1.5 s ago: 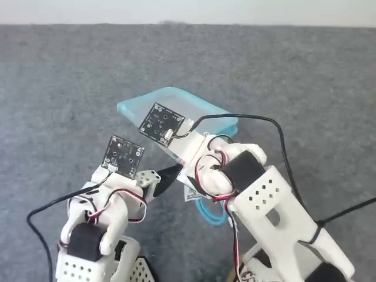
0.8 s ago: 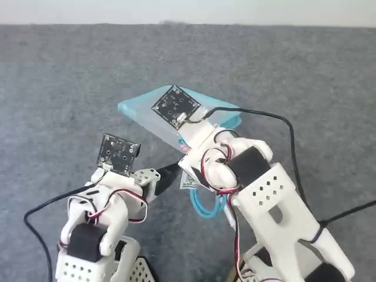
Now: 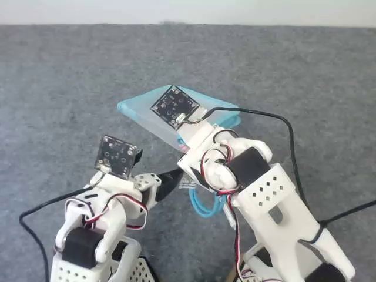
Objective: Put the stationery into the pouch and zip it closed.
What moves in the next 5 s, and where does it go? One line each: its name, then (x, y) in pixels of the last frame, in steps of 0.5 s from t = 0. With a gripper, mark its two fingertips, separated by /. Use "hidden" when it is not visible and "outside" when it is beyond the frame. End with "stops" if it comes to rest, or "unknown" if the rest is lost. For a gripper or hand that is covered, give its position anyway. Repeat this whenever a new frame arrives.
blue-trimmed mesh zipper pouch: (182, 117) (177, 118) (173, 119) (170, 117) (179, 116) (181, 118) (171, 120) (155, 117) (151, 116) stops
left gripper: (142, 150)/(183, 170) (135, 143)/(175, 164) (128, 136)/(167, 157) (120, 139)/(163, 149) (121, 138)/(157, 143) (121, 138)/(141, 140) (117, 139)/(123, 140) (105, 138)/(110, 139) stops
right gripper: (182, 140)/(187, 136) (180, 150)/(184, 146) (177, 160)/(182, 156) (185, 156)/(189, 152) (193, 154)/(198, 150) (201, 156)/(205, 151) (206, 156)/(211, 152) (195, 164)/(200, 160) (179, 162)/(189, 154) (173, 153)/(188, 141) (169, 153)/(185, 140)

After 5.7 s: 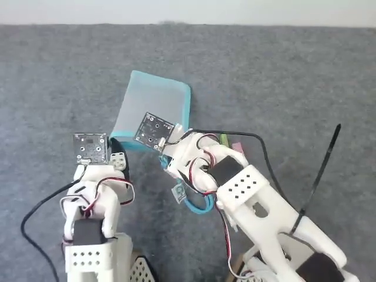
blue-trimmed mesh zipper pouch: (154, 113) (162, 118) (165, 124) (164, 128) (155, 126) (144, 122) (136, 119) stops
lavender and cream pen: hidden hidden hidden hidden hidden hidden (250, 210) (248, 210) (251, 207) (252, 166) (254, 154)
left gripper: (108, 138)/(113, 138) (110, 137)/(116, 138) (117, 141)/(137, 149) (119, 143)/(133, 151) (112, 141)/(122, 148) (102, 138)/(112, 144) (95, 136)/(104, 142) stops
right gripper: (164, 153)/(180, 138) (166, 153)/(179, 142) (173, 167)/(186, 154) (182, 174)/(196, 161) (198, 177)/(213, 165) (215, 178)/(232, 169) (229, 180)/(247, 173) (230, 185)/(247, 179) (238, 176)/(245, 174) (241, 135)/(248, 133) (241, 125)/(255, 122)

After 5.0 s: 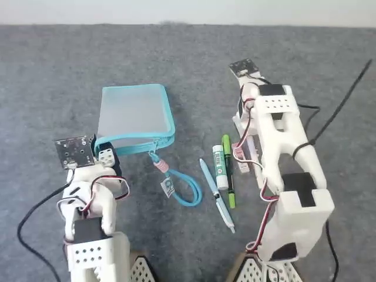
blue-trimmed mesh zipper pouch: (136, 119) (136, 119) (136, 119) (139, 118) (139, 118) (139, 118) (139, 118) (139, 118) (138, 117) (134, 114) (130, 112)
lavender and cream pen: (254, 154) (253, 154) (254, 153) (242, 145) (196, 173) (180, 165) (172, 157) (171, 162) (162, 170) (158, 160) (153, 150)
right gripper: (241, 125)/(255, 122) (244, 141)/(258, 138) (250, 149)/(257, 147) (236, 140)/(243, 137) (190, 172)/(195, 166) (173, 165)/(178, 159) (166, 156)/(171, 150) (165, 161)/(171, 155) (156, 169)/(161, 163) (152, 160)/(157, 154) (147, 150)/(152, 144)

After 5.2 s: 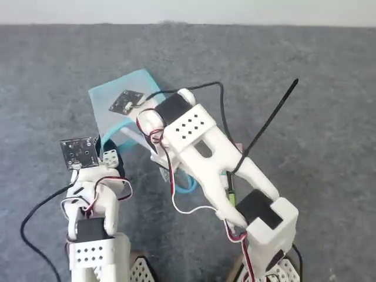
blue-trimmed mesh zipper pouch: (129, 110) (122, 106) (125, 108) (129, 112) (129, 112) (129, 112) (129, 112) (129, 112) (129, 112) (132, 112) (135, 112)
lavender and cream pen: (152, 146) (145, 137) (148, 138) (153, 139) (152, 142) (153, 145) (154, 149) (154, 149) hidden hidden (145, 132)
right gripper: (146, 146)/(150, 140) (140, 139)/(145, 133) (139, 137)/(146, 129) (137, 133)/(149, 122) (149, 133)/(164, 119) (173, 154)/(187, 141) (169, 160)/(182, 147) (157, 164)/(170, 150) (157, 161)/(166, 150) (154, 148)/(159, 142) (146, 130)/(153, 123)

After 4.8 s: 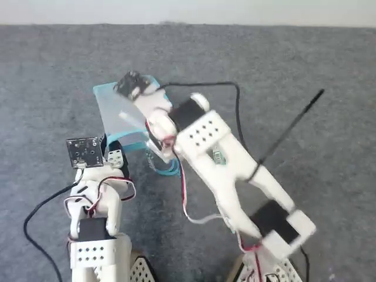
lavender and cream pen: (150, 135) (137, 128) (123, 122) (124, 117) stops
pink pencil lead case: hidden hidden (239, 159) (239, 159) hidden hidden hidden (235, 147) (205, 157) (167, 153) (152, 136)
right gripper: (147, 136)/(152, 130) (145, 121)/(155, 112) (143, 107)/(157, 94) (209, 134)/(224, 125) (226, 153)/(242, 147) (231, 159)/(245, 155) (233, 156)/(244, 153) (230, 150)/(241, 146) (201, 162)/(210, 155) (164, 159)/(172, 150) (149, 140)/(156, 132)

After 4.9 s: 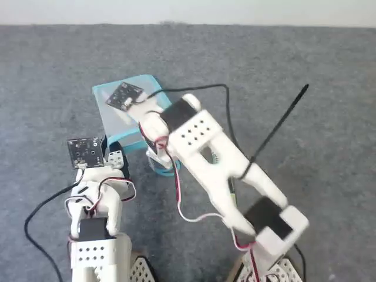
blue-trimmed mesh zipper pouch: (136, 112) (131, 110) (126, 108) (123, 107) (131, 107) (133, 106) (133, 105) (148, 107) (152, 106) (150, 105) (153, 110)
lavender and cream pen: (124, 117) (121, 117) (118, 116) (116, 115) (124, 115) (127, 113) (127, 113) (141, 108) (146, 104) (145, 98) (148, 97)
pink pencil lead case: (152, 136) hidden hidden hidden hidden hidden hidden hidden hidden (132, 99) (131, 98)
left gripper: (106, 136)/(114, 142) (109, 136)/(117, 141) (112, 136)/(121, 139) (117, 135)/(125, 138) (127, 137)/(135, 141) (128, 138)/(136, 142) (128, 138)/(136, 142) (131, 139)/(138, 143) (132, 138)/(139, 143) (131, 138)/(138, 142) (123, 139)/(130, 143)
right gripper: (149, 142)/(157, 133) (147, 134)/(155, 126) (145, 126)/(152, 119) (145, 119)/(153, 112) (159, 119)/(168, 112) (157, 119)/(165, 112) (154, 120)/(162, 112) (150, 133)/(158, 125) (146, 123)/(154, 115) (148, 121)/(163, 109) (186, 140)/(201, 129)

